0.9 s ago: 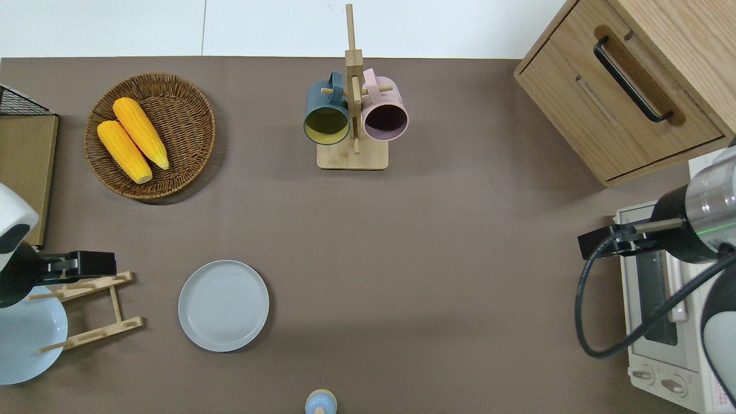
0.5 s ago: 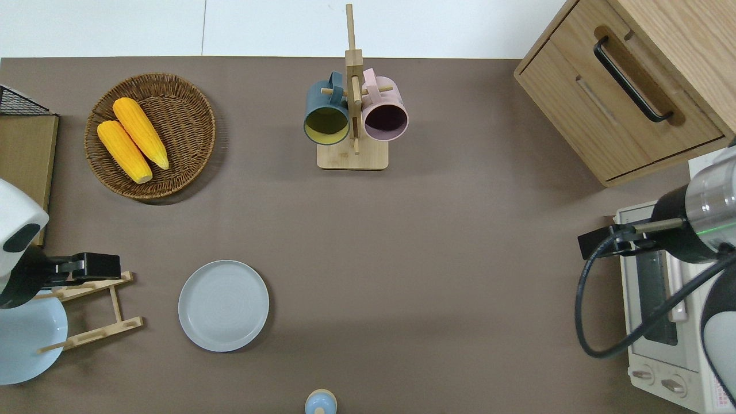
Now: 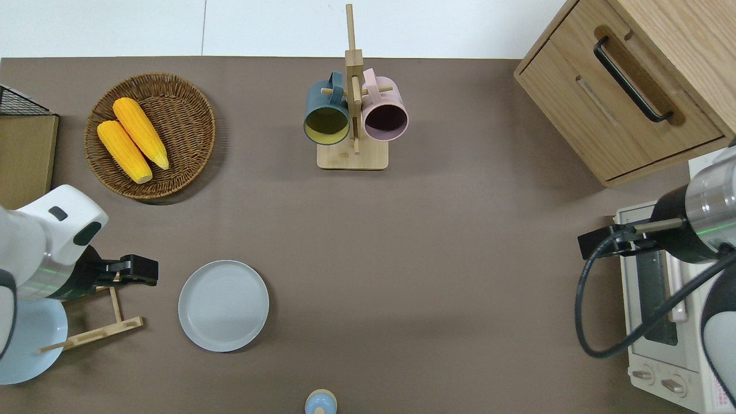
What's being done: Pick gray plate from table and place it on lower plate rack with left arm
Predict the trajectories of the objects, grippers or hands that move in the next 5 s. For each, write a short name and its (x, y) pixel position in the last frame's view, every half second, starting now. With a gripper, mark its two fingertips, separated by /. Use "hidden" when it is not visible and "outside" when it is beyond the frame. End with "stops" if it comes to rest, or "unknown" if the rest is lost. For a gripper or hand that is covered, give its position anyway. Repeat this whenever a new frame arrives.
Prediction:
gray plate: (224, 305) (224, 305) (224, 305) (221, 300) (207, 278) (181, 274) (86, 297) (54, 327) (72, 322) (82, 317) (82, 314)
left gripper: (156, 269)/(156, 275) (184, 269)/(182, 278) (203, 283)/(197, 292) (199, 286)/(193, 295) (173, 266)/(169, 276) (146, 260)/(140, 271) (58, 270)/(54, 278) (13, 318)/(14, 324) (29, 320)/(36, 320) (33, 319)/(48, 318) (31, 309)/(48, 306)

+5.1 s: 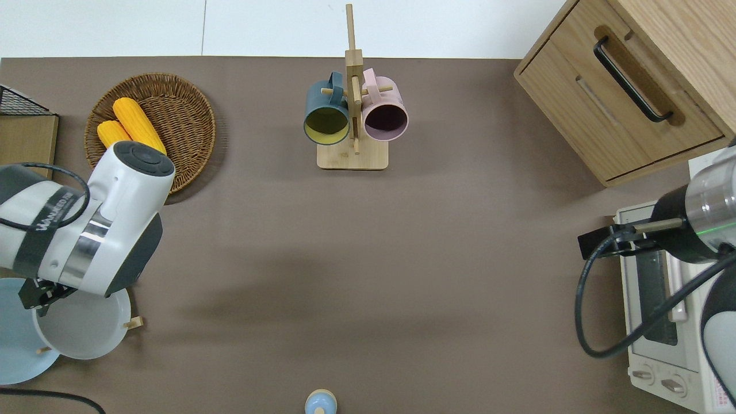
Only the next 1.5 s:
left gripper: (31, 307)/(48, 305) (150, 251)/(141, 258) (109, 257)/(110, 263) (101, 255)/(103, 260)

